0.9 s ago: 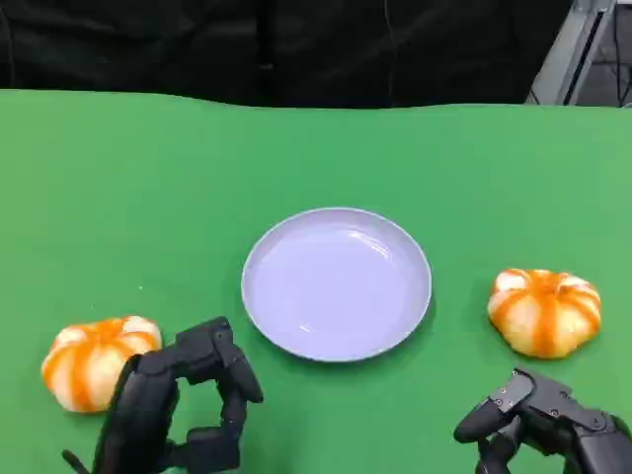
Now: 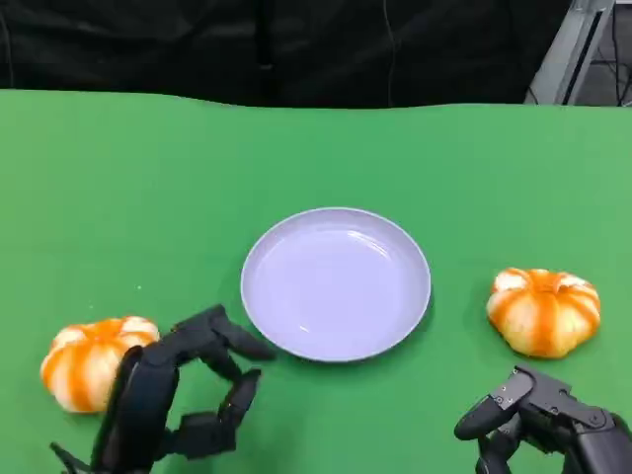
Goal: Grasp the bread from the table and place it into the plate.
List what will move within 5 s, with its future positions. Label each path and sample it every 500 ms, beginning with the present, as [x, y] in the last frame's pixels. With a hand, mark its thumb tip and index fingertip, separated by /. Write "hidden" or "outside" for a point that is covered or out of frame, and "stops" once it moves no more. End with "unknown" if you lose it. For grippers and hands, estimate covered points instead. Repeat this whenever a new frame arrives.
orange-striped bread bun: [101, 363] [101, 363] [102, 362] [107, 354] [112, 347] [141, 325] [198, 301] [285, 263] [333, 255] [344, 273] [354, 292]
left robot hand: [257, 371]/[274, 355] [212, 385]/[212, 304] [175, 394]/[158, 267] [164, 384]/[141, 282] [153, 374]/[124, 298] [174, 358]/[146, 285] [224, 337]/[210, 257] [301, 298]/[308, 218] [331, 286]/[344, 200] [319, 299]/[330, 201] [307, 312]/[316, 201]
right robot hand: [515, 418]/[457, 434] [508, 419]/[451, 436] [503, 420]/[444, 437] [498, 419]/[439, 435] [493, 417]/[435, 432] [491, 416]/[433, 430] [490, 415]/[432, 429] [490, 415]/[432, 429] [490, 417]/[431, 432] [489, 421]/[431, 436] [489, 425]/[431, 441]

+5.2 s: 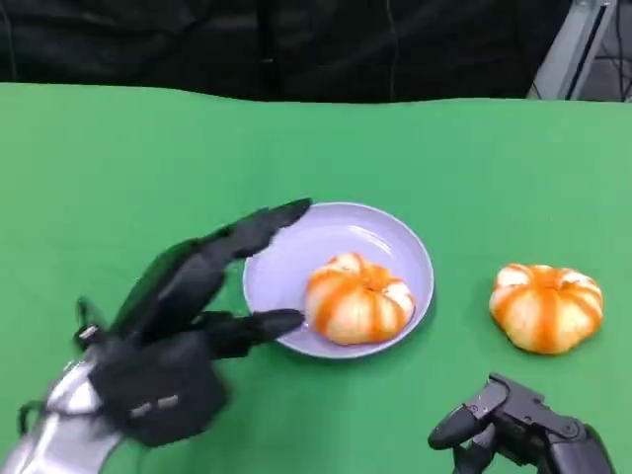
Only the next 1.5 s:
left robot hand: [302, 317]/[310, 201] [243, 353]/[265, 321] [216, 366]/[246, 373] [221, 369]/[251, 377]
right robot hand: [489, 427]/[431, 442] [495, 426]/[437, 441] [506, 424]/[449, 438] [513, 421]/[455, 435]

